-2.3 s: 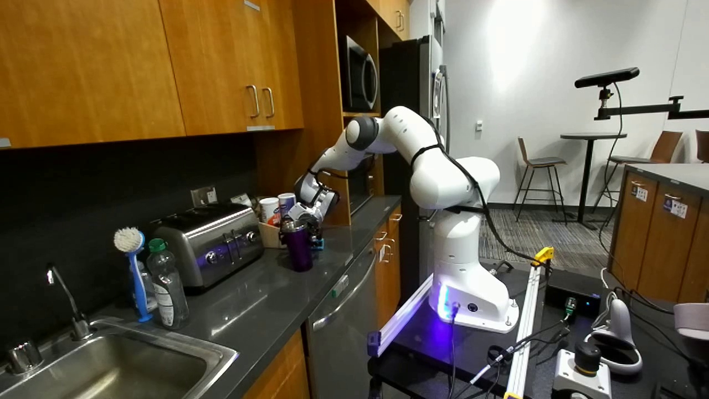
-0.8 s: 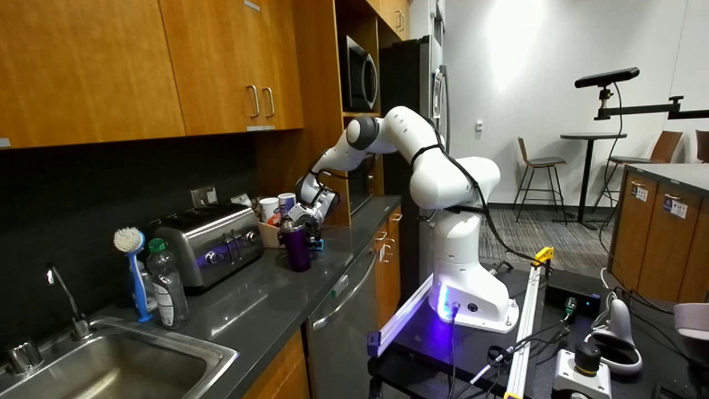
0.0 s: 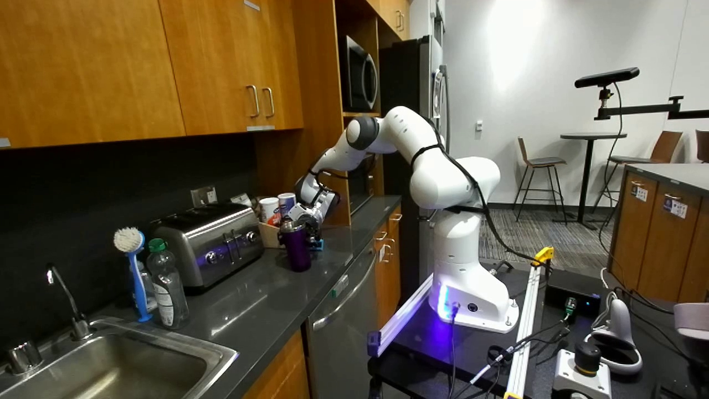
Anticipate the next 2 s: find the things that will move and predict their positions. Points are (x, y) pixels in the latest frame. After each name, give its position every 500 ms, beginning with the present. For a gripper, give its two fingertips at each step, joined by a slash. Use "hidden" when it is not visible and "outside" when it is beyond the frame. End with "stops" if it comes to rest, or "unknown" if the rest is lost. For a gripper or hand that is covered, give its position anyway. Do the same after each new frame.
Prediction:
gripper: (282, 241)/(307, 242) (283, 241)/(307, 242) (286, 240)/(309, 242) (297, 237)/(317, 240) (298, 238)/(317, 240)

